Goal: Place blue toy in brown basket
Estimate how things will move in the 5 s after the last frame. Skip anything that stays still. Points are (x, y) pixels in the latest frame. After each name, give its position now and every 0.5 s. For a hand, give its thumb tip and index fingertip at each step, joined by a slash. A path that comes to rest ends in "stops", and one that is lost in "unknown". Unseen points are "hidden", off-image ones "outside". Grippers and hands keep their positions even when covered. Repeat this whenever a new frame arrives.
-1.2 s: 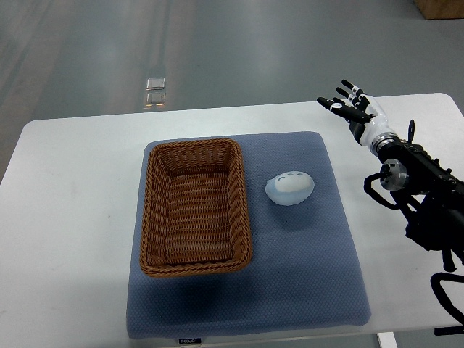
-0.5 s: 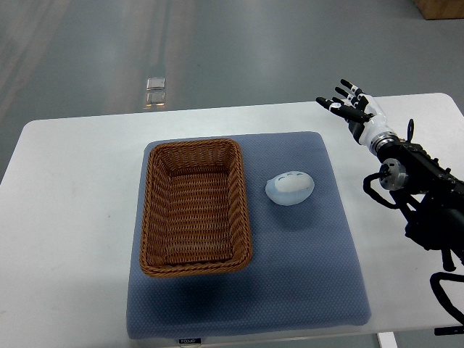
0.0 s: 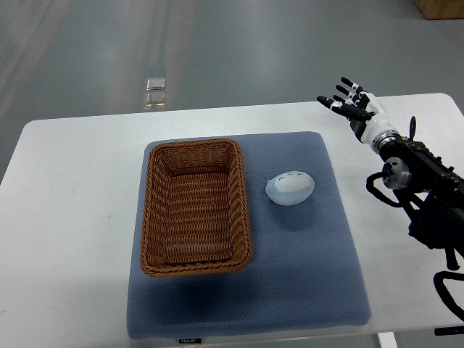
pale blue plush toy: (290, 189) (290, 189) (290, 189) (290, 189) (290, 185) (290, 180) (291, 175) (257, 169) (214, 164) (199, 169) (206, 177)
white and black robot hand: (318, 99)/(342, 79) (314, 115)/(326, 81) (309, 140)/(305, 98) (301, 177)/(277, 136) (297, 189)/(270, 151) (297, 186)/(277, 151) (297, 182)/(284, 151) (265, 177)/(248, 148) (226, 171)/(202, 145) (211, 171)/(177, 141) (218, 140)/(191, 99)

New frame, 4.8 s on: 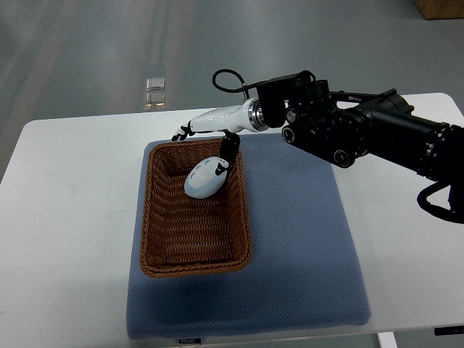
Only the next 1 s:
white and black robot hand: (217, 173)/(175, 138) (221, 91)/(216, 41) (300, 90)/(323, 63)

